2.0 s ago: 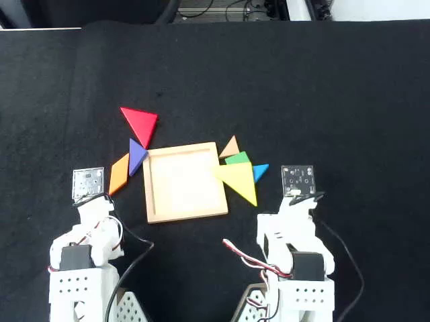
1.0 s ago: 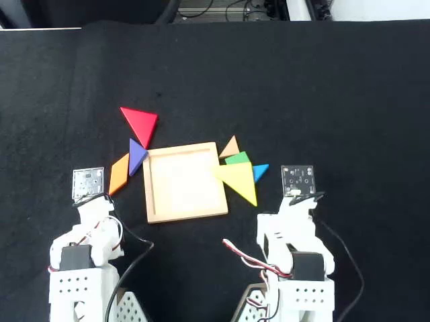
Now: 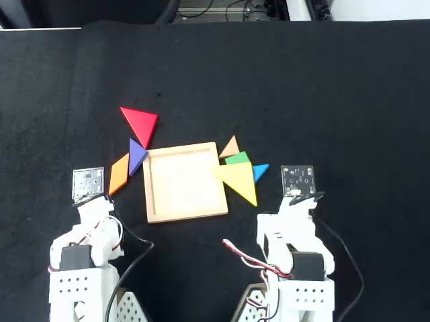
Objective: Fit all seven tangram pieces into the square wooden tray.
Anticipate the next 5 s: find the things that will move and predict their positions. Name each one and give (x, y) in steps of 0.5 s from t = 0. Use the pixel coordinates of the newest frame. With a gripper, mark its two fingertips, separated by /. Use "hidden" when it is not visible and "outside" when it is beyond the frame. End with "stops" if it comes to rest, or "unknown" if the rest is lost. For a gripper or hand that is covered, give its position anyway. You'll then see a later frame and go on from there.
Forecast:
left gripper: (105, 225)/(111, 224) (105, 225)/(111, 224) (105, 225)/(111, 224) (105, 225)/(111, 224) (105, 225)/(111, 224) (105, 225)/(111, 224) (105, 225)/(111, 224) (105, 225)/(111, 224) (112, 224)/(117, 224) (105, 200)/(112, 198) (53, 126)/(59, 123)
right gripper: (285, 218)/(290, 218) (285, 218)/(290, 218) (285, 218)/(290, 218) (285, 218)/(290, 218) (285, 218)/(290, 218) (285, 218)/(290, 218) (285, 218)/(290, 218) (285, 218)/(290, 218) (285, 218)/(290, 218) (279, 217)/(284, 217) (289, 150)/(295, 149)

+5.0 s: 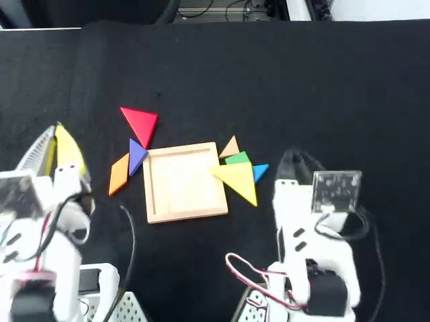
left gripper: (53, 126)/(59, 123) (0, 203)/(0, 203) outside outside outside outside outside (57, 90)/(79, 80) (72, 113)/(94, 107) (79, 141)/(95, 136) (86, 169)/(96, 166)
right gripper: (289, 150)/(295, 149) (340, 131)/(347, 131) (395, 168)/(406, 159) outside outside (429, 248)/(429, 258) (375, 161)/(388, 141) (339, 120)/(389, 120) (312, 111)/(369, 115) (329, 142)/(371, 149) (347, 173)/(374, 182)

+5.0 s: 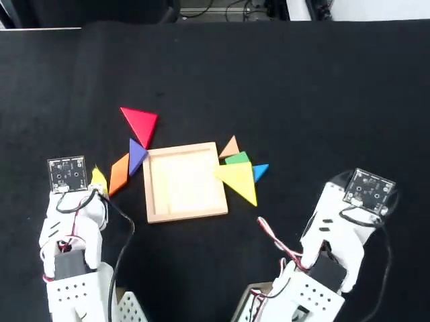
left gripper: (86, 169)/(96, 166) (87, 174)/(96, 170) (87, 174)/(96, 171) (88, 176)/(97, 172) (88, 176)/(97, 172) (88, 176)/(97, 172) (88, 176)/(97, 172) (88, 176)/(97, 172) (88, 176)/(97, 172) (91, 181)/(99, 179) (94, 186)/(102, 185)
right gripper: (347, 173)/(374, 182) (333, 201)/(346, 205) (331, 207)/(340, 210) (324, 215)/(333, 217) (315, 227)/(322, 229) (315, 227)/(322, 229) (315, 224)/(322, 226) (316, 217)/(322, 219) (316, 216)/(322, 218) (316, 202)/(323, 204) (308, 190)/(315, 190)

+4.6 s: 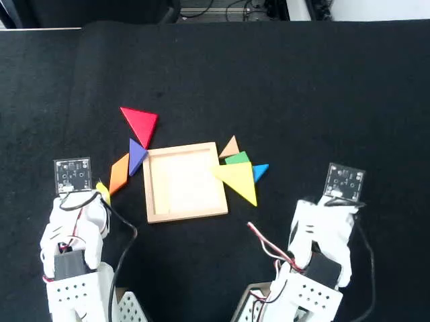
large yellow triangle: (239, 178) (239, 178) (239, 178) (239, 178) (239, 178) (239, 180) (233, 186) (219, 199) (208, 209) (208, 209) (203, 203)
left gripper: (92, 182)/(100, 180) (95, 187)/(102, 186) (97, 191)/(104, 190) stops
right gripper: (316, 199)/(323, 201) (306, 188)/(313, 188) (292, 179)/(300, 177) (266, 175)/(273, 173) (241, 172)/(247, 168) (241, 176)/(246, 172) (236, 181)/(242, 178) (225, 191)/(231, 187) (216, 198)/(221, 194) (214, 207)/(219, 204) (209, 210)/(213, 206)

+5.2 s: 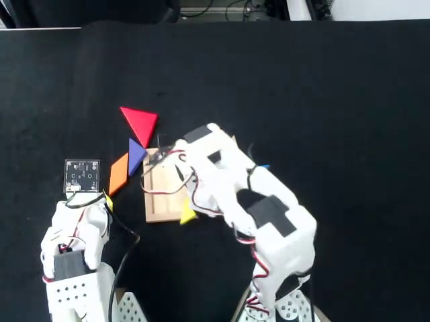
large yellow triangle: (200, 199) (193, 192) (187, 185) (183, 184) (182, 187) (181, 189) (181, 190) (181, 190) (184, 198) (186, 203) (186, 203)
right gripper: (206, 208)/(210, 204) (198, 203)/(203, 199) (190, 198)/(195, 194) (189, 194)/(194, 190) (191, 190)/(196, 186) (194, 186)/(198, 183) (186, 170)/(191, 167) (179, 165)/(184, 162) (177, 179)/(182, 175) (178, 186)/(183, 183) (181, 184)/(186, 180)

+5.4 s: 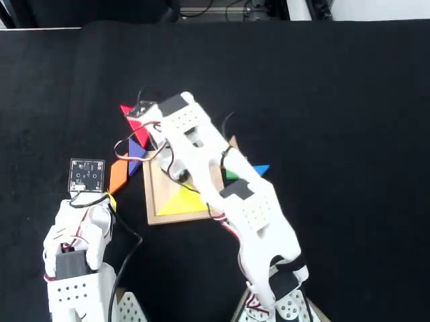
left gripper: (101, 191)/(108, 190) (101, 191)/(108, 190) (101, 191)/(108, 190) (101, 191)/(108, 190) (100, 194)/(121, 191) (97, 170)/(130, 162) (99, 144)/(138, 130) (116, 131)/(147, 115) (125, 123)/(149, 109) (126, 126)/(157, 110) (126, 129)/(163, 111)
right gripper: (183, 182)/(188, 178) (185, 185)/(190, 182) (176, 167)/(180, 164) (167, 153)/(172, 150) (200, 111)/(206, 107) (237, 135)/(243, 133) (264, 169)/(270, 168) (266, 177)/(272, 176) stops

